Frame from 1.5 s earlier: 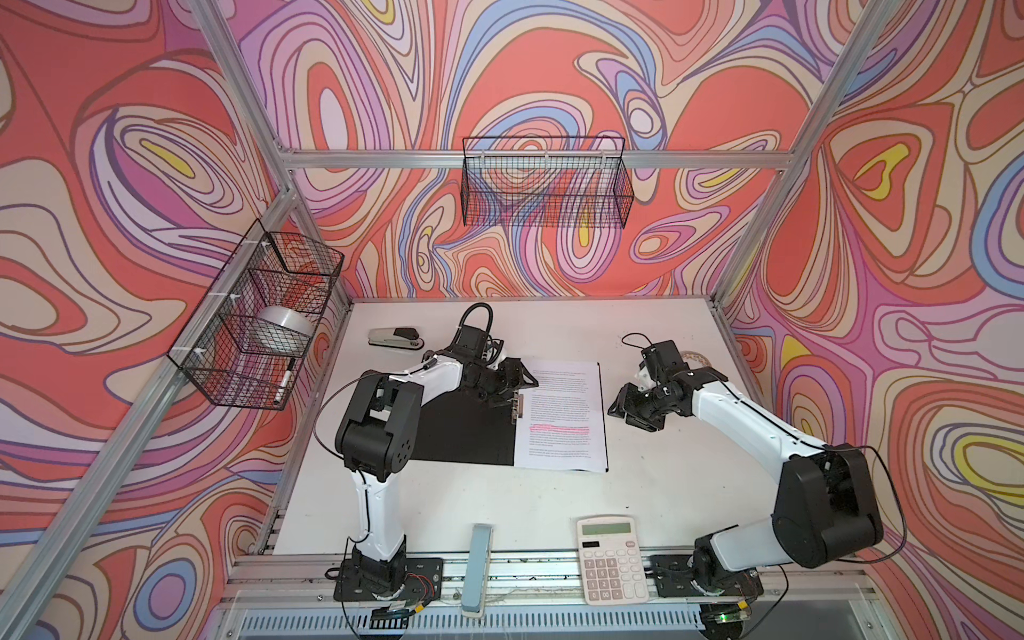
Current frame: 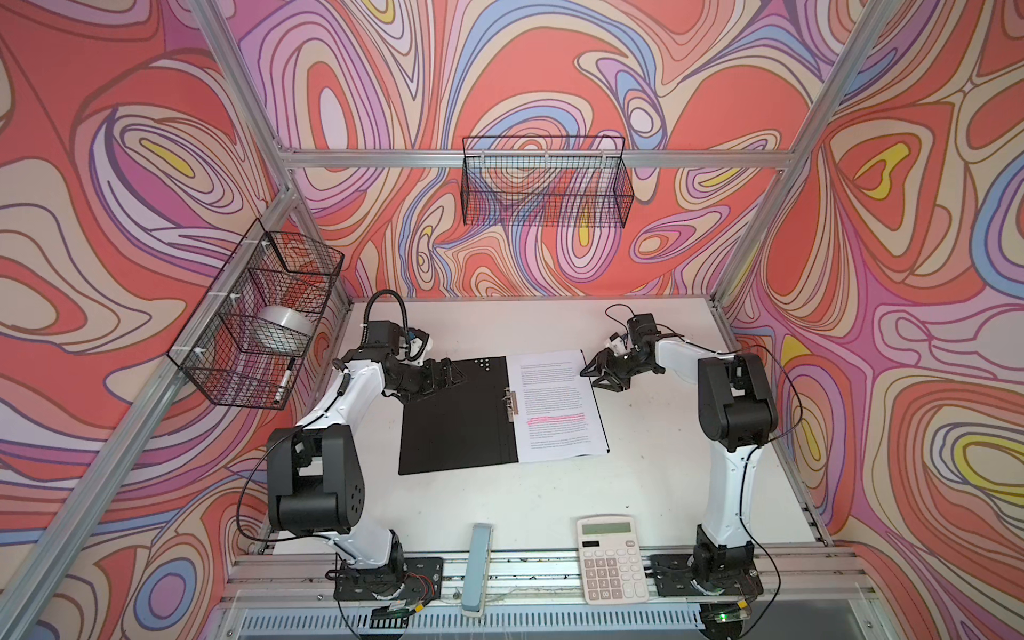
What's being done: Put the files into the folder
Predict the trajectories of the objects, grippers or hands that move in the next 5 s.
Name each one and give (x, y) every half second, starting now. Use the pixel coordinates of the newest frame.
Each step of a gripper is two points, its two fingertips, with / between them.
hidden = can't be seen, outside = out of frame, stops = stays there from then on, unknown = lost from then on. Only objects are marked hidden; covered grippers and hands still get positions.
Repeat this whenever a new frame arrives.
robot's left gripper: (435, 392)/(464, 380) (432, 396)/(462, 391) (436, 402)/(468, 406) stops
robot's right gripper: (582, 374)/(593, 385) (601, 362)/(615, 370) (574, 374)/(590, 377) (529, 376)/(545, 375) (499, 392)/(513, 389) (504, 401)/(514, 398) (503, 397)/(512, 394) (504, 399)/(511, 396) (505, 395)/(508, 394) (495, 390)/(526, 382) (530, 369)/(567, 372)

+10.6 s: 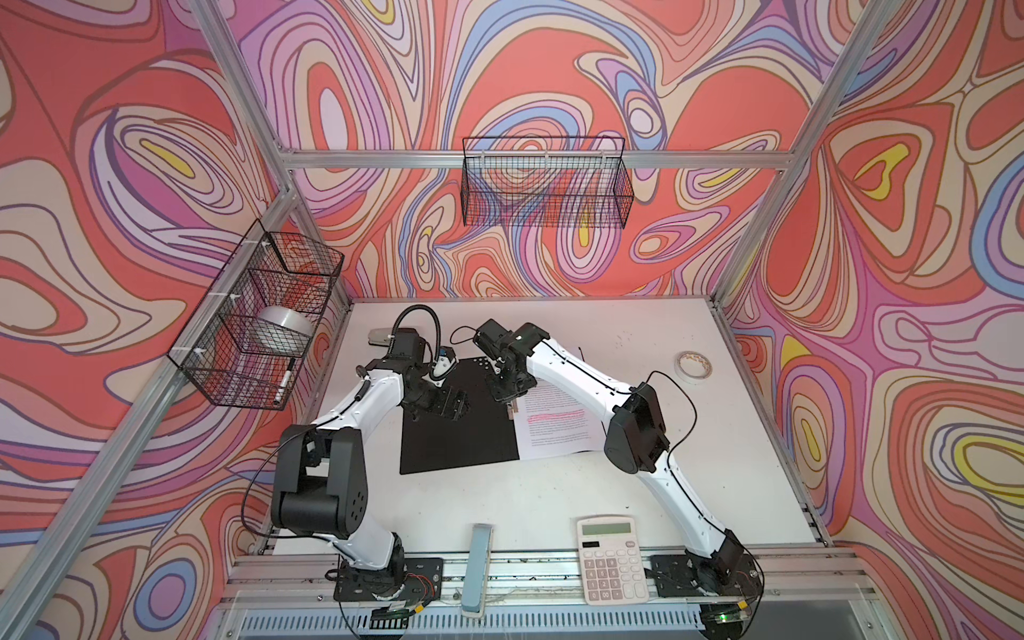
robot's right gripper: (506, 396)/(508, 395) (506, 391)/(509, 390) (504, 393)/(507, 392) (506, 397)/(508, 396) (508, 400)/(509, 400) (510, 407)/(512, 406) (511, 410)/(513, 410) stops

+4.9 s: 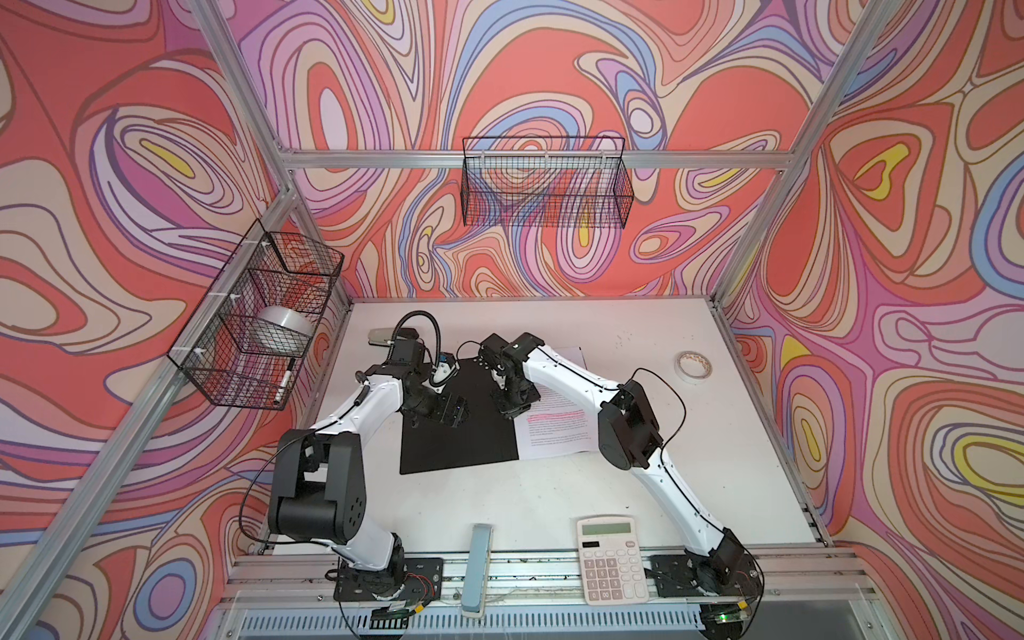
blue folder with black interior: (504, 410) (504, 410) (504, 410) (504, 410) (504, 410) (504, 410) (507, 410) (522, 409) stops
printed paper with pink highlight: (555, 403) (555, 403) (555, 403) (555, 403) (555, 403) (555, 403) (558, 404) (574, 406) stops
robot's left gripper: (436, 408)/(468, 417) (436, 406)/(468, 415) (430, 400)/(464, 410) (410, 405)/(447, 415) (429, 408)/(464, 412) (480, 397)/(508, 396) (508, 401)/(534, 396) (528, 400)/(555, 395) (485, 380)/(517, 377) (437, 400)/(469, 394) (426, 408)/(458, 401)
robot's right gripper: (513, 415)/(514, 415) (511, 414)/(514, 413) (510, 410)/(517, 408) (525, 375)/(535, 373) (571, 390)/(581, 392) (598, 379)/(607, 382) (609, 376)/(618, 380) (623, 387)/(635, 394) (628, 393)/(642, 401) stops

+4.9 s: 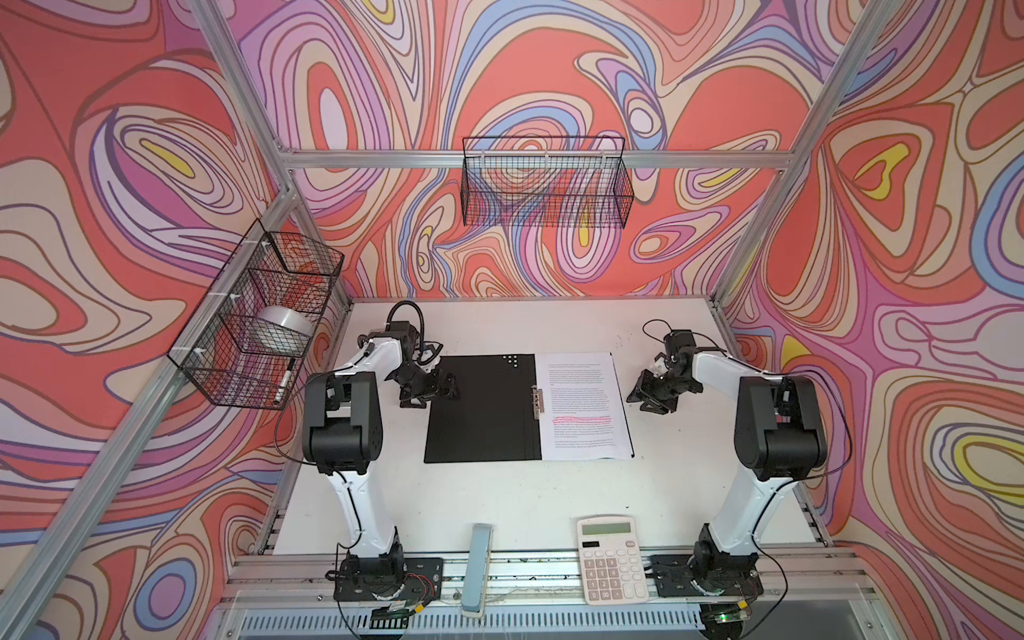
blue folder with black interior: (528, 408) (528, 408) (532, 408) (536, 408) (540, 408) (542, 406) (544, 405) (547, 402) (540, 398) (543, 396) (551, 395)
robot's left gripper: (426, 406)/(459, 399) (430, 410)/(461, 402) (436, 412)/(465, 403) (438, 412)/(464, 401) (442, 415)/(466, 404) (444, 411)/(467, 399) (447, 405)/(468, 391) (451, 397)/(470, 382) (470, 387)/(483, 371) (476, 375)/(489, 360) (491, 364)/(505, 351)
robot's right gripper: (628, 400)/(641, 408) (625, 398)/(637, 406) (616, 394)/(628, 401) (616, 394)/(628, 401) (620, 392)/(631, 399) (621, 390)/(633, 397) (623, 389)/(634, 396) (624, 388)/(636, 394) (613, 390)/(623, 397) stops

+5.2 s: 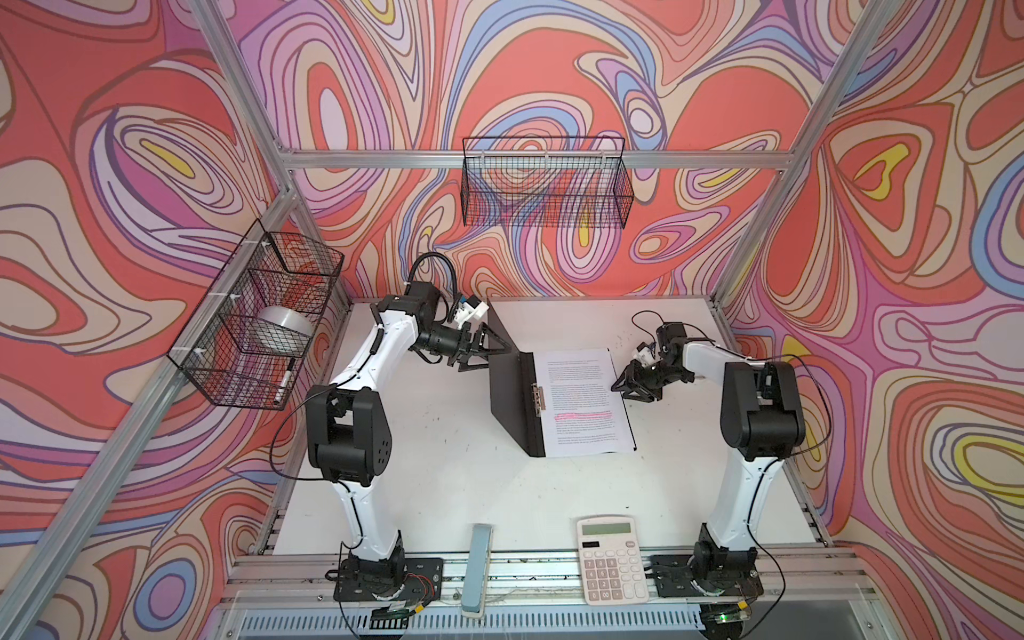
printed paper with pink highlight: (582, 402) (566, 406) (551, 409) (547, 410) (547, 410) (547, 410) (547, 410) (547, 410) (547, 410) hidden hidden
robot's left gripper: (495, 364)/(510, 350) (499, 362)/(515, 349) (496, 361)/(513, 351) (497, 362)/(514, 352) (510, 367)/(526, 359) (522, 370)/(538, 361) (521, 371)/(538, 363) (519, 369)/(537, 363) (501, 376)/(519, 368) (498, 382)/(517, 374) (491, 393)/(513, 386)
robot's right gripper: (612, 390)/(622, 397) (597, 397)/(608, 403) (581, 401)/(593, 408) (594, 390)/(608, 395) (583, 358)/(593, 367) (571, 358)/(578, 370) (566, 362)/(572, 375) (566, 367)/(572, 379) (571, 377)/(580, 388) (584, 393)/(597, 401) (590, 400)/(605, 407)

